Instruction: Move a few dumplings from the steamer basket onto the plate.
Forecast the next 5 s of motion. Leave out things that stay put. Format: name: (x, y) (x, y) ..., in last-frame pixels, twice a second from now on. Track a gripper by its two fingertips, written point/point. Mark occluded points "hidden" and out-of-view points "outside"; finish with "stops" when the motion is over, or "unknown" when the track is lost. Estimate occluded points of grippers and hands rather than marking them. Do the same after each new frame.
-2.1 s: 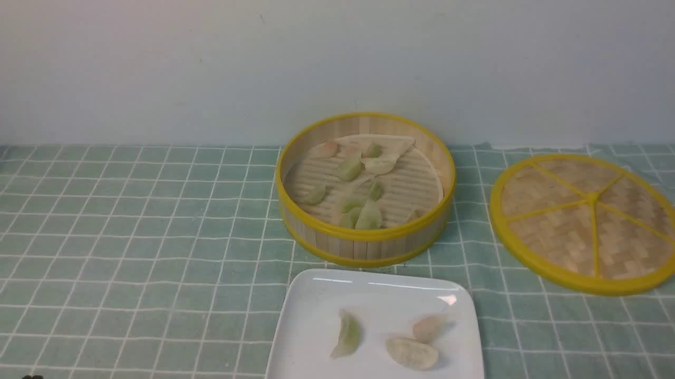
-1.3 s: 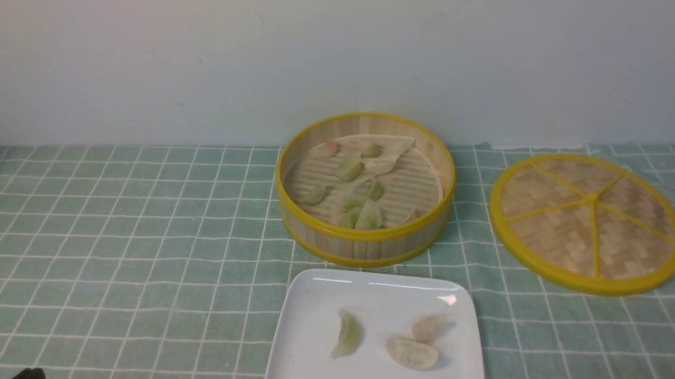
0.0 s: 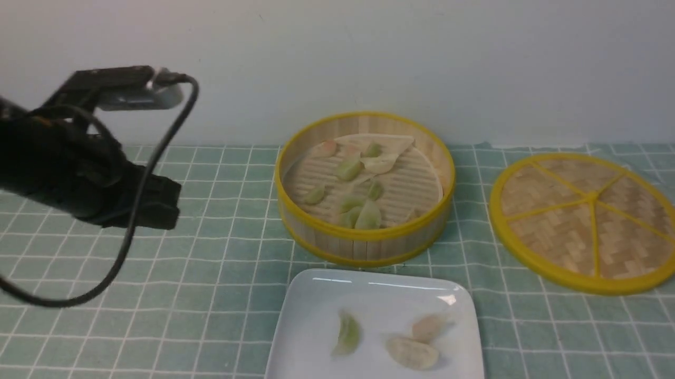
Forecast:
small green dumpling: (314, 195) (314, 195) hidden hidden hidden hidden (310, 359) stops
pale green dumpling: (369, 217) (369, 217) (369, 217) (369, 217) (369, 217) (369, 217) (369, 217) (369, 217) (369, 217) (377, 211) (372, 259)
robot's left gripper: (172, 216)/(172, 216) (290, 175)/(290, 175) (312, 174)/(336, 190) (313, 185)/(321, 190) (291, 158)/(302, 164) (312, 342)/(326, 353) (285, 298)/(296, 306) (175, 308)/(175, 308) (144, 341)/(144, 341) (142, 342)/(142, 342) (140, 336)/(140, 336)
robot's right gripper: outside outside outside outside outside outside (601, 200)/(601, 200) (425, 156)/(439, 151) (362, 207)/(392, 198) (366, 197)/(381, 194) (393, 187)/(412, 182)

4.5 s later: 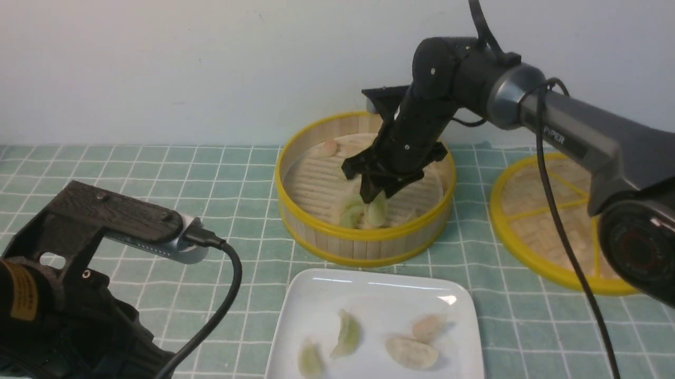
pale green dumpling: (377, 211) (372, 259) (368, 308) (392, 312) (400, 311) stops
robot's left gripper: (142, 342)/(142, 342) (140, 336)/(140, 336) (145, 328)/(145, 328) (130, 307)/(130, 307) (121, 243)/(121, 243) (96, 269)/(96, 269) (59, 305)/(59, 305) (38, 316)/(38, 316) outside stops
robot's right gripper: (366, 197)/(381, 194) (393, 187)/(412, 182) (361, 295)/(383, 285) (462, 143)/(468, 140) outside outside outside outside outside outside outside

